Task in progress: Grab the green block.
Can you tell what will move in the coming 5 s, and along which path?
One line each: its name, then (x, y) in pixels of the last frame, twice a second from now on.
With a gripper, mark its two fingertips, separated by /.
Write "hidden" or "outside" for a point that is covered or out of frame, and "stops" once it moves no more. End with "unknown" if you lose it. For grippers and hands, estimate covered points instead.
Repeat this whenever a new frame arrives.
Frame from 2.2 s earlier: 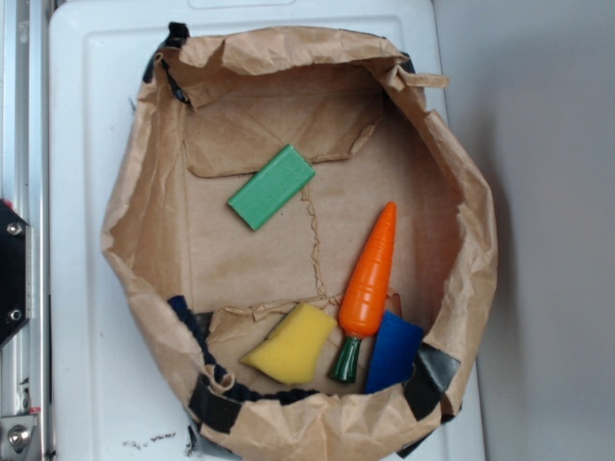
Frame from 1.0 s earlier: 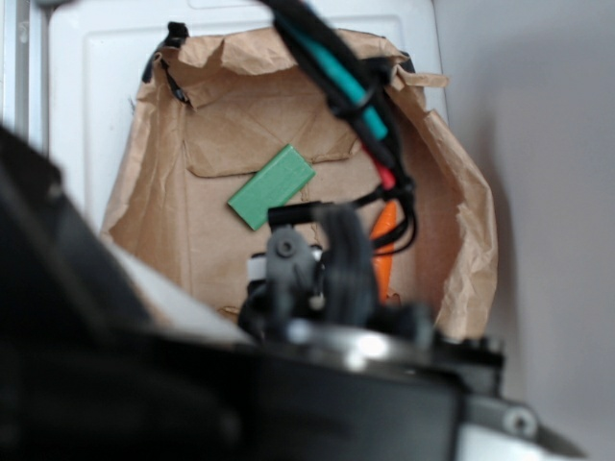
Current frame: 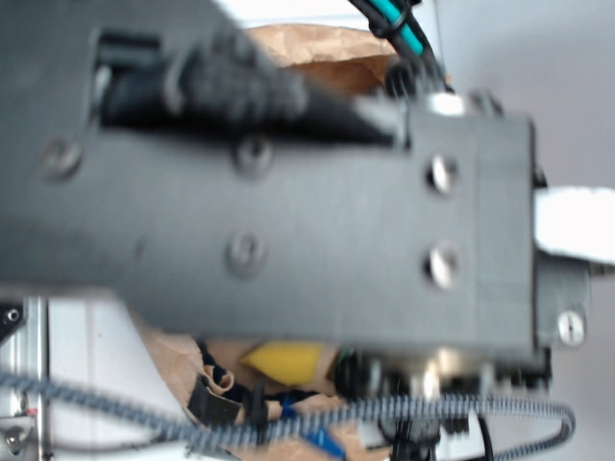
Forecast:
robot gripper: (382, 355)/(380, 216) (344, 325)/(340, 201) (356, 293)/(337, 181) (370, 283)/(344, 175) (358, 274)/(334, 166) (328, 248)/(308, 141) (304, 206)/(286, 104) (270, 215)/(255, 110) (268, 222)/(250, 116) (273, 228)/(250, 122) (272, 228)/(242, 125)

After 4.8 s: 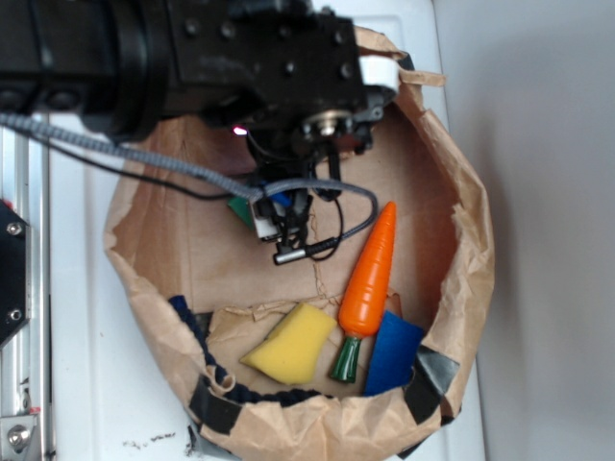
robot gripper: (273, 230)/(247, 127) (271, 224)/(233, 124) (246, 239)/(207, 140) (233, 248)/(191, 149) (242, 248)/(194, 150) (267, 251)/(212, 153) (294, 264)/(238, 167) (310, 267)/(256, 170) (313, 269)/(259, 173) (312, 246)/(264, 148) (318, 204)/(279, 108)

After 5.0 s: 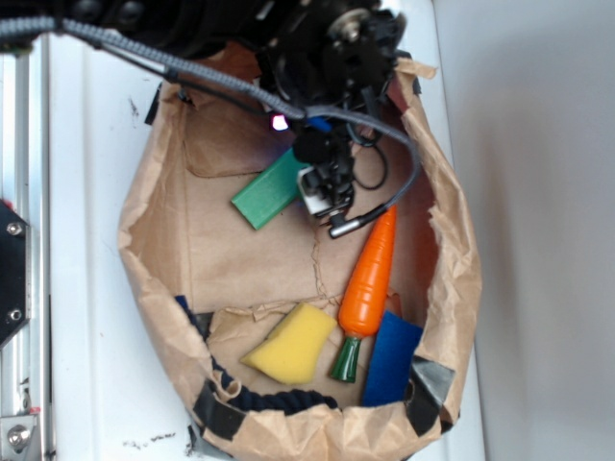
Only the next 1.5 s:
green block: (275, 186) (268, 188) (265, 186) (262, 185)
robot gripper: (318, 204)/(279, 108) (285, 222)/(257, 126) (281, 221)/(257, 138) (276, 219)/(256, 151)

